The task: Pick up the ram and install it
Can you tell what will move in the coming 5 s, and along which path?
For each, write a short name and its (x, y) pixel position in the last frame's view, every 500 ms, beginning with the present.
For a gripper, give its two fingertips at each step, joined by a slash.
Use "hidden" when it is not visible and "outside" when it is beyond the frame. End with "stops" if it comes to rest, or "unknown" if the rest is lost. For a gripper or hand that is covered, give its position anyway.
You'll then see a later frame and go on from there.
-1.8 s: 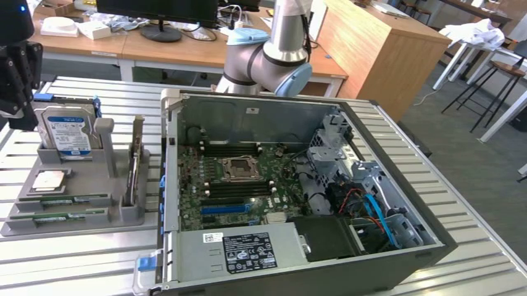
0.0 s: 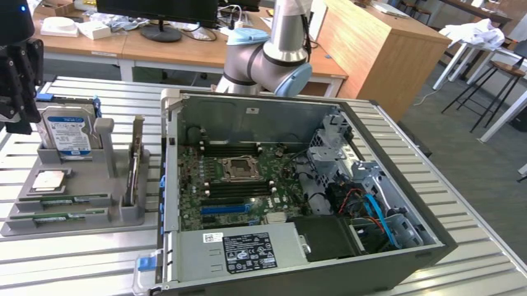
gripper: (30, 122)/(22, 132) (31, 122)/(24, 132) (31, 122)/(24, 132) (32, 122)/(25, 132) (35, 124)/(28, 134) (35, 124)/(29, 134) (37, 127)/(30, 137) (39, 133)/(33, 143) (40, 136)/(34, 146) (43, 143)/(37, 153) (45, 147)/(39, 157)

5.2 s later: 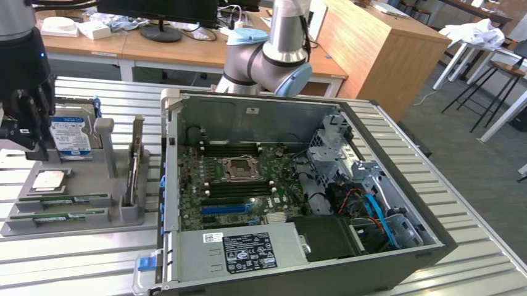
gripper: (45, 148)/(40, 158) (47, 151)/(41, 161) (48, 154)/(42, 164) (48, 156)/(43, 166) (50, 156)/(45, 166) (56, 156)/(51, 166) (61, 156)/(56, 166) (61, 156)/(56, 166) (62, 158)/(57, 168) (63, 161)/(59, 171) (64, 164)/(60, 174)

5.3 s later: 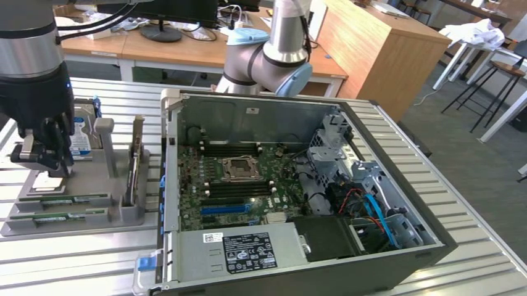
gripper: (65, 165)/(60, 175) (66, 168)/(61, 178) (67, 170)/(62, 180) (67, 172)/(63, 182) (67, 172)/(63, 182) (68, 170)/(62, 183) (69, 173)/(63, 186) (70, 175)/(64, 189) (71, 178)/(65, 191) stops

